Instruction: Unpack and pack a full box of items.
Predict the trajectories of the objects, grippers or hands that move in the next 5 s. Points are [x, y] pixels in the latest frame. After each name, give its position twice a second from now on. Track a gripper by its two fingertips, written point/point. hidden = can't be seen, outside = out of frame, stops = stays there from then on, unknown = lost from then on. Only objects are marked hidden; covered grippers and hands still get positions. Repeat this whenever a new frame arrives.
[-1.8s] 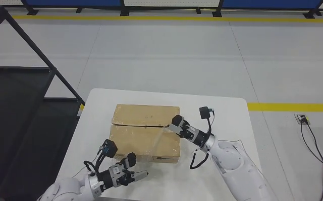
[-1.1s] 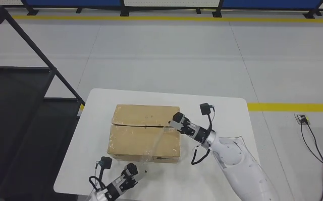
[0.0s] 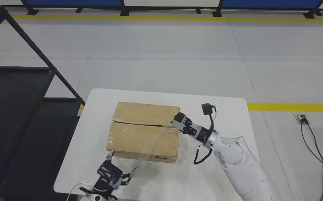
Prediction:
clear tape strip: [156, 139] [156, 139] [156, 139] [155, 137] [154, 135] [153, 133] [152, 132] [150, 131] stops
robot's left gripper: [110, 148]/[140, 168] [119, 146]/[147, 167] [138, 149]/[151, 161] [144, 153]/[144, 153] [140, 147]/[140, 147] [138, 144]/[139, 144] [139, 142]/[139, 142] [135, 138]/[139, 140] [131, 136]/[136, 137] [111, 133]/[115, 134] [94, 137]/[99, 136]
robot's right gripper: [172, 123]/[176, 116] [175, 123]/[178, 117] [175, 122]/[178, 116] [175, 122]/[178, 116] [176, 122]/[178, 114] [171, 130]/[171, 120] [159, 133]/[162, 125] [152, 130]/[156, 124] [149, 128]/[154, 123] [146, 129]/[151, 124] [141, 130]/[147, 125]

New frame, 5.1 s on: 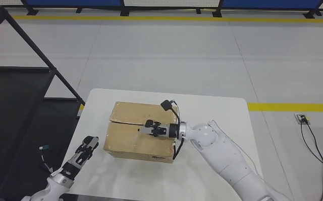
brown cardboard box: [142, 132] [142, 132] [143, 132] [145, 133] [148, 133] stops
robot's left gripper: [94, 138]/[98, 137] [96, 137]/[100, 135] [103, 138]/[107, 137] [108, 142]/[113, 141] [110, 144]/[115, 144] [110, 145]/[114, 144] [108, 145]/[113, 145] [107, 144]/[111, 144] [104, 143]/[109, 143] stops
robot's right gripper: [139, 130]/[146, 125] [133, 125]/[143, 122] [132, 125]/[141, 122] [132, 129]/[142, 126] [125, 129]/[136, 126] [122, 126]/[135, 127] [116, 127]/[126, 129] [124, 128]/[124, 128] [130, 130]/[130, 130] [141, 128]/[141, 128] [156, 124]/[156, 124]

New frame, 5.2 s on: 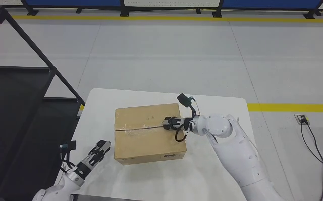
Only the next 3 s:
robot's left gripper: [106, 142]/[110, 142] [106, 141]/[111, 140] [106, 140]/[111, 140] [104, 139]/[108, 138] [100, 131]/[103, 131] [130, 125]/[130, 125] [125, 126]/[126, 126]
robot's right gripper: [162, 122]/[162, 122] [178, 119]/[178, 119] [183, 121]/[183, 121] [183, 121]/[183, 121] [181, 116]/[181, 116] [194, 120]/[194, 120] [209, 117]/[210, 117]

